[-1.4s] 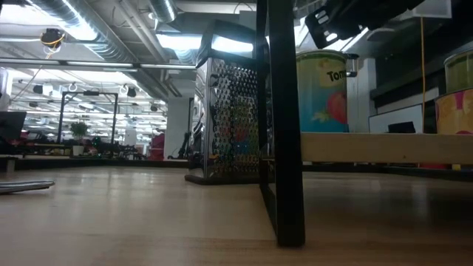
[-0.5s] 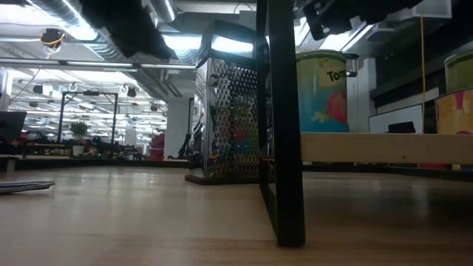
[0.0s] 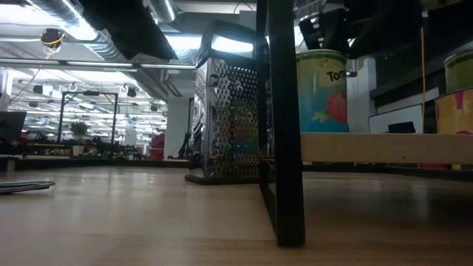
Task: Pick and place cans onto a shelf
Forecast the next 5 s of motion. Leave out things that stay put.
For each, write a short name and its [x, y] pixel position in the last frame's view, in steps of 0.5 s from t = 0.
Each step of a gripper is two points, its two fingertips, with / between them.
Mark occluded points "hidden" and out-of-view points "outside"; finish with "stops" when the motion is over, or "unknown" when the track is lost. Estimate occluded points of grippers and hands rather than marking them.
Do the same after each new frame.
blue and green tomato can: [319, 95] [319, 95] [320, 95] [322, 94] [325, 94] [327, 94] stops
right gripper: [325, 50]/[353, 58] [329, 52]/[350, 58] [332, 53]/[348, 58] [334, 54]/[346, 58] outside outside outside [307, 63]/[329, 65] [302, 87]/[327, 88] [299, 106]/[325, 106] [299, 107]/[325, 107]

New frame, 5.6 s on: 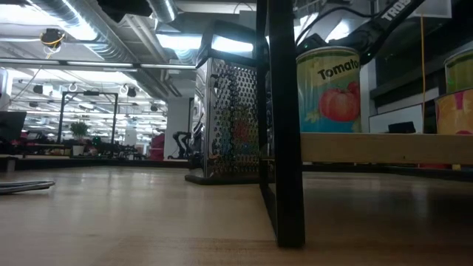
green pears can: hidden hidden hidden hidden hidden hidden hidden [385, 86] [393, 89] stops
right gripper: [299, 107]/[325, 107] [304, 109]/[321, 109] [307, 109]/[316, 109] [308, 106]/[317, 106] [313, 91]/[322, 91] [332, 63]/[340, 63] [356, 54]/[364, 53] [380, 46]/[388, 44] [398, 46]/[407, 43] [407, 48]/[418, 45] [406, 45]/[429, 45]

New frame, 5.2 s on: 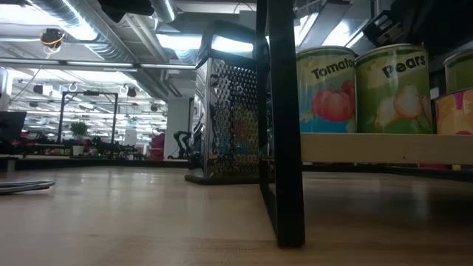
right gripper: [405, 43]/[435, 44] [366, 22]/[388, 16] [329, 21]/[343, 16] [315, 27]/[325, 25] [315, 28]/[326, 25] [316, 28]/[326, 25] [319, 25]/[330, 23] stops

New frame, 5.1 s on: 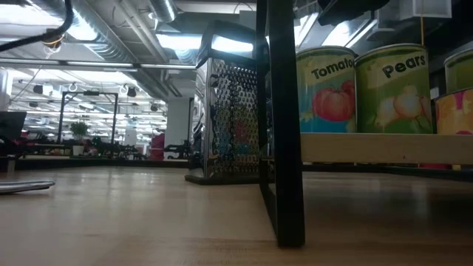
pink diced tomatoes can: hidden hidden [18, 38] [137, 2] hidden hidden [399, 6] [398, 38] [377, 50] [368, 53] [372, 75]
left gripper: outside outside outside outside outside outside outside outside [364, 1]/[371, 11] [356, 9]/[364, 17] [355, 18]/[377, 16]

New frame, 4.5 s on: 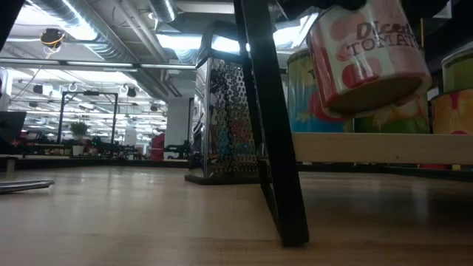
pink diced tomatoes can: [368, 53] [372, 75] [380, 77] stops
left gripper: [356, 9]/[364, 17] [355, 18]/[377, 16] [353, 18]/[381, 15] outside outside outside outside outside outside outside outside
right gripper: outside outside outside outside outside outside outside outside outside [414, 15]/[445, 16] [418, 31]/[446, 35]

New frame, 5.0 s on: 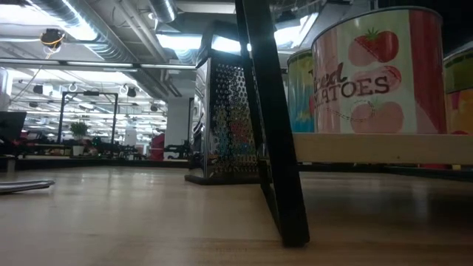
pink diced tomatoes can: [378, 77] [390, 72] [416, 57] [404, 60] [395, 56] [366, 46] [361, 58] [367, 75] [367, 83] [368, 82] [372, 78]
right gripper: [418, 31]/[446, 35] [436, 31]/[457, 34] outside [456, 26]/[471, 32] [458, 26]/[472, 31] outside [358, 6]/[373, 6] [358, 28]/[377, 27] [357, 38]/[378, 37] [351, 35]/[387, 34] [339, 18]/[400, 17]

